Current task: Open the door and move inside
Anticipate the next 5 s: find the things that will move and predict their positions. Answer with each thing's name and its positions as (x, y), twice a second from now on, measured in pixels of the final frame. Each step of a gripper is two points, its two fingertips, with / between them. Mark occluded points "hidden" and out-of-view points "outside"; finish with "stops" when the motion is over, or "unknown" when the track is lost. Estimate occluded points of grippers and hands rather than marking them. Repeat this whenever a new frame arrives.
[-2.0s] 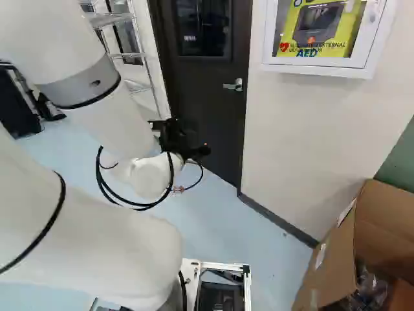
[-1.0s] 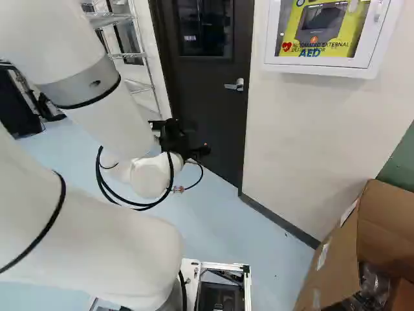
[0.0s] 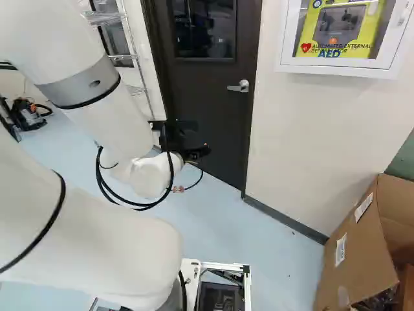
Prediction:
dark door with window and silver lever handle: (207, 84) (193, 87) (180, 90) (162, 92) (145, 95) (129, 100) (114, 105) (119, 106) stops
black robot gripper: (172, 140)/(206, 145) (172, 140)/(206, 145) (172, 140)/(206, 145) (172, 140)/(206, 145) (172, 140)/(206, 145) (172, 140)/(206, 145) (172, 140)/(206, 145) (172, 140)/(206, 145) (172, 137)/(206, 142) (173, 133)/(206, 138) (173, 127)/(206, 132)

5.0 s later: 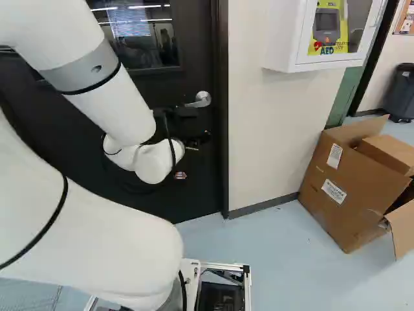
black robot gripper: (173, 127)/(206, 132) (172, 117)/(206, 122) (170, 110)/(203, 112) (174, 103)/(199, 101) (179, 96)/(196, 92) (186, 88)/(193, 85) (189, 87)/(193, 85) (188, 88)/(192, 86) (186, 94)/(189, 92) (185, 102)/(189, 100) (185, 110)/(189, 108)

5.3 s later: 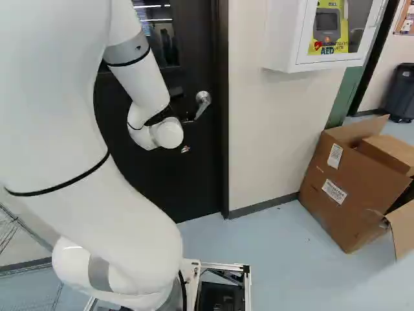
black robot gripper: (186, 115)/(190, 113) (185, 124)/(189, 122) (186, 128)/(190, 126) (186, 126)/(190, 124) (186, 120)/(190, 118) (186, 112)/(190, 110) (186, 104)/(190, 102) (184, 97)/(188, 95) (183, 88)/(187, 86) (184, 80)/(188, 78) (186, 80)/(190, 78)

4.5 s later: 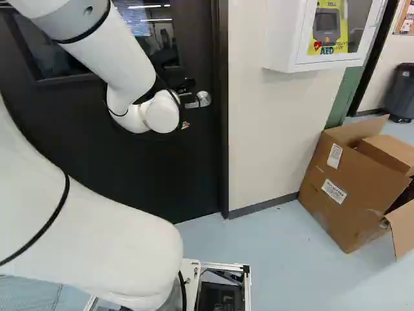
dark door with window and silver lever handle: (120, 106) (120, 106) (120, 106) (120, 106) (120, 106) (120, 106) (120, 105) (119, 104) (117, 102) (115, 101) (114, 99)
black robot gripper: (184, 80)/(188, 78) (186, 80)/(190, 78) (186, 85)/(190, 83) (188, 92)/(192, 90) (189, 99)/(193, 97) (192, 106)/(195, 104) (194, 112)/(198, 110) (195, 112)/(199, 110) (195, 111)/(198, 109) (193, 108)/(197, 106) (192, 106)/(196, 104)

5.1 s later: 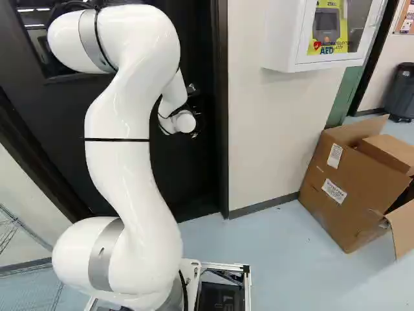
black robot gripper: (191, 106)/(195, 104) (185, 107)/(189, 105) (177, 108)/(181, 106) (169, 109)/(173, 107) (166, 109)/(170, 107) (164, 108)/(168, 106) (163, 108)/(167, 106) stops

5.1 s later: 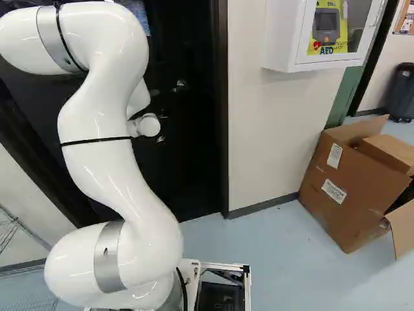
dark door with window and silver lever handle: (107, 95) (107, 95) (107, 95) (107, 95) (107, 95) (107, 95) (105, 97) (96, 103) (87, 111) (84, 117) (85, 119)
black robot gripper: (160, 109)/(164, 107) (162, 112)/(166, 110) (164, 115)/(168, 113) (166, 119)/(170, 118) (166, 123)/(170, 121) stops

